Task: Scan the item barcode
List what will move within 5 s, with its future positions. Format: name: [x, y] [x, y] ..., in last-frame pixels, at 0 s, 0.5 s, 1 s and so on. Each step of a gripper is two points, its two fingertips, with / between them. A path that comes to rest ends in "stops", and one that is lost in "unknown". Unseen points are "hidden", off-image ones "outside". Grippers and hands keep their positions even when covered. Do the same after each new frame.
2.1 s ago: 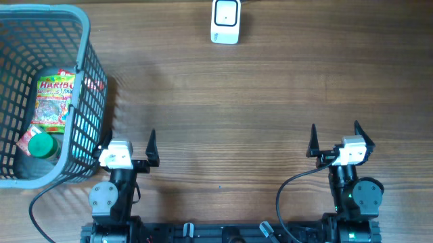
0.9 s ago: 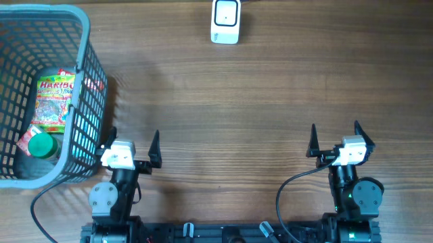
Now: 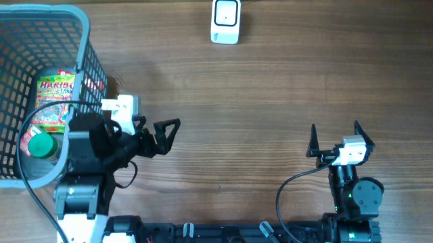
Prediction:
green-lidded jar: [45, 146] hidden [45, 146] [45, 146] [45, 146] [45, 146] [42, 141] [37, 133] hidden [246, 98] [256, 110]
robot's left gripper: [147, 119]/[176, 123] [47, 79]/[91, 58] outside/[12, 96] [23, 160]/[33, 124] [22, 154]/[47, 125] [34, 157]/[60, 131] [47, 156]/[63, 141] [16, 110]/[30, 91] [144, 46]/[167, 40] [240, 99]/[261, 99] [250, 119]/[272, 98]

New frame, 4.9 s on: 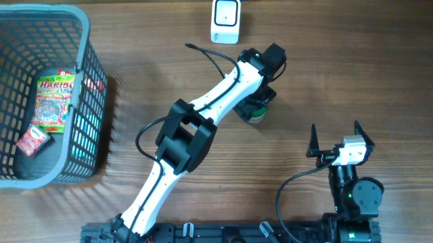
Haribo candy bag: [55, 103] [55, 103] [55, 103] [55, 103] [55, 103] [55, 103] [55, 103] [42, 83] [62, 47] [160, 76] [207, 113]
robot's left gripper: [247, 118]/[264, 104] [257, 120]/[282, 101] [194, 77]/[233, 61] [29, 103]/[47, 60] [15, 115]/[27, 78] [39, 104]/[74, 98] [64, 102]/[64, 102] [28, 64]/[28, 64] [29, 41]/[29, 41] [179, 77]/[179, 78] [209, 110]/[209, 110]

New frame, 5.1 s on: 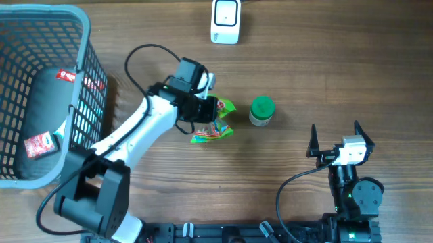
Haribo candy bag: [213, 120] [225, 125] [224, 124] [219, 126] [209, 122] stops
light blue packet: [76, 127] [76, 127] [76, 127] [76, 127] [76, 127] [76, 127] hidden [76, 127] [76, 127] [84, 115] [107, 89]
robot's left gripper: [214, 114]/[215, 114] [224, 119]/[230, 120] [221, 99]/[221, 99] [221, 128]/[221, 128] [210, 118]/[213, 118] [161, 79]/[199, 77] [12, 113]/[31, 77] [69, 147]/[72, 115] [68, 149]/[79, 122] [17, 101]/[17, 101] [100, 102]/[100, 102]

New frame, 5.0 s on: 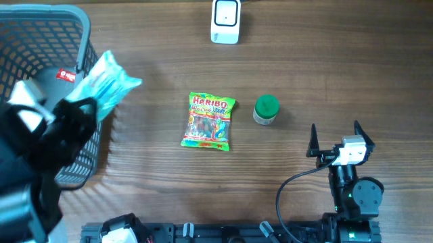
light blue packet: [103, 88] [171, 110] [175, 112] stops
small pink pack: hidden [40, 144] [40, 144] hidden hidden hidden hidden hidden [249, 133] [251, 145] [251, 145]
robot's left gripper: [94, 103]/[94, 103] [166, 116]/[167, 116] [152, 105]/[166, 78] [15, 122]/[23, 78] [55, 146]/[46, 113] [56, 154]/[49, 125] [47, 158]/[45, 135] [15, 135]/[13, 122] [195, 94]/[205, 85] [237, 150]/[265, 134] [61, 87]/[84, 51]

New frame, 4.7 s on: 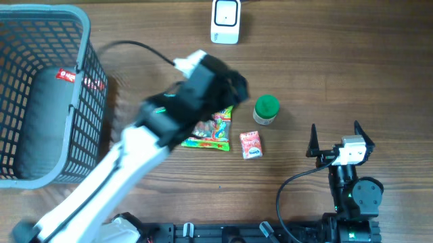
red Nescafe stick sachet: [80, 80] [80, 80] [81, 84] [76, 104] [71, 124] [70, 125] [69, 129] [57, 117] [87, 66] [223, 73] [306, 118]
robot's left gripper: [212, 102]/[245, 86] [11, 106]/[23, 66] [77, 63]/[77, 63] [88, 81]/[88, 81] [65, 125]/[85, 100] [55, 121]/[73, 92] [67, 142]/[77, 113] [63, 129]/[63, 129] [42, 55]/[42, 55] [238, 63]/[238, 63] [312, 116]/[312, 116]

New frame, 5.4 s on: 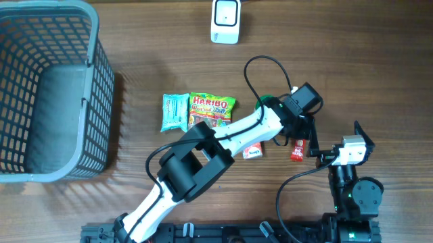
green-lidded jar: [266, 109] [257, 107] [256, 106] hidden hidden [256, 106] stops
robot's left gripper: [305, 132]/[306, 132] [290, 116]/[314, 121] [292, 116]/[292, 116] [301, 101]/[301, 101] [244, 12]/[244, 12] [98, 7]/[98, 7] outside [8, 211]/[15, 211] outside/[64, 211] [15, 189]/[88, 190] [45, 172]/[104, 173]
robot's right gripper: [314, 125]/[354, 122] [314, 125]/[354, 122] [314, 125]/[354, 122] [314, 125]/[354, 122] [314, 125]/[354, 122] [314, 125]/[354, 122] [315, 122]/[349, 114] [299, 132]/[304, 130] [311, 82]/[340, 103] [250, 94]/[283, 92] [241, 101]/[271, 95]

